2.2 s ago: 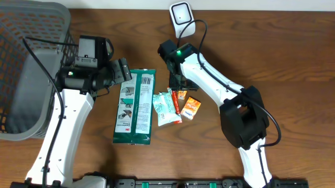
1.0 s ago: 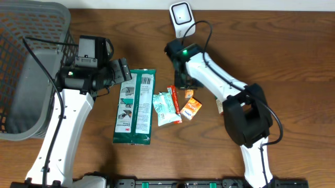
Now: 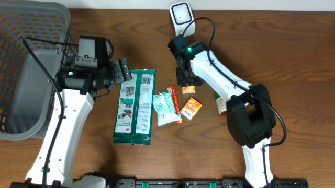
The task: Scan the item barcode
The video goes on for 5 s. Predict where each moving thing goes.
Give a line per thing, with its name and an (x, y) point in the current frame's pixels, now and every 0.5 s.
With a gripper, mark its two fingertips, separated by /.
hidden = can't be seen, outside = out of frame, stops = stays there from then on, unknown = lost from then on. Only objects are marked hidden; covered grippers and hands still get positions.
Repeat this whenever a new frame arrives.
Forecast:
small orange packet: (188, 84) (188, 84) (188, 84) (188, 84) (188, 84) (188, 84) (191, 84) (199, 83) (196, 83) (196, 82) (199, 81)
robot's right gripper: (187, 84)/(195, 83) (195, 75)/(206, 76) (198, 75)/(204, 76) (190, 86)/(194, 87) (190, 84)/(196, 85) (191, 85)/(195, 86) (191, 86)/(194, 86) (207, 79)/(207, 79) (197, 83)/(197, 83) (194, 87)/(200, 83) (189, 89)/(200, 83)

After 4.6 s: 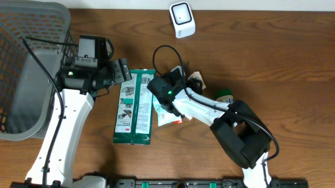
small orange packet: (197, 81) (199, 81) (201, 81) (203, 81) (203, 81) (213, 58) (222, 21) hidden hidden hidden hidden
robot's right gripper: (193, 88)/(201, 83) (188, 85)/(200, 79) (212, 73)/(221, 74) (207, 80)/(213, 81) (208, 81)/(208, 81) (219, 56)/(219, 56) (229, 20)/(229, 20) (200, 9)/(200, 9) (187, 12)/(187, 12) (184, 11)/(184, 11) (208, 2)/(208, 2)

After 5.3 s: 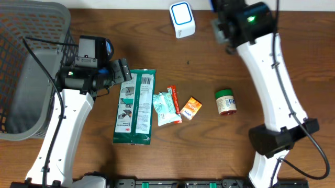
small orange packet: hidden (261, 70) (276, 89) (282, 90) (282, 90) hidden (282, 90) (282, 90) (282, 90) hidden hidden
jar with green lid: (226, 102) (226, 102) (226, 102) (226, 102) (226, 102) (226, 102) (226, 102) (225, 100) (225, 98) (223, 89) (221, 78)
robot's right gripper: (238, 29)/(238, 29) (266, 70)/(266, 70) (284, 91)/(284, 92) (284, 89)/(306, 104) (254, 78)/(276, 89) (214, 88)/(236, 88) (211, 93)/(229, 88) (214, 97)/(232, 92) (217, 93)/(229, 90) (220, 81)/(231, 80) (209, 76)/(233, 75)

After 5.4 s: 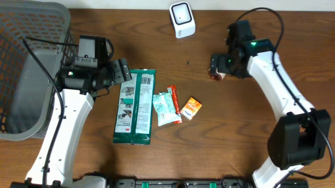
robot's right gripper: (214, 67)/(239, 70) (225, 56)/(246, 67) (224, 55)/(239, 67) (226, 53)/(236, 63) (220, 56)/(229, 66) (219, 58)/(230, 71) (218, 61)/(226, 72) (226, 61)/(236, 69) (215, 66)/(230, 69) (215, 71)/(229, 74) (219, 72)/(234, 78)

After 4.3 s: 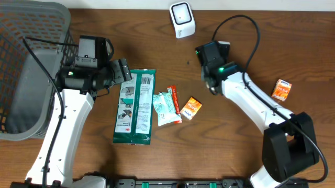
robot's right gripper: (211, 68)/(226, 69) (219, 73)/(233, 78) (214, 71)/(237, 78) (218, 59)/(244, 64) (231, 71)/(255, 82) (219, 74)/(236, 87) (215, 78)/(230, 92) (213, 83)/(226, 93) (218, 87)/(231, 94) (219, 93)/(236, 94) (216, 91)/(240, 92)

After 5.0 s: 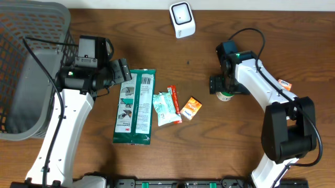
jar with green lid: (226, 90) (225, 90) (225, 90) (224, 89) (224, 89) (225, 89) (226, 88) (226, 88) (226, 88) (226, 74) hidden
robot's right gripper: (216, 91)/(240, 92) (217, 87)/(235, 92) (217, 88)/(233, 93) (216, 89)/(233, 91) (215, 88)/(234, 91) (218, 88)/(233, 91) (217, 87)/(238, 88) (216, 84)/(237, 86) (218, 88)/(233, 89) (218, 76)/(234, 77) (211, 16)/(229, 15)

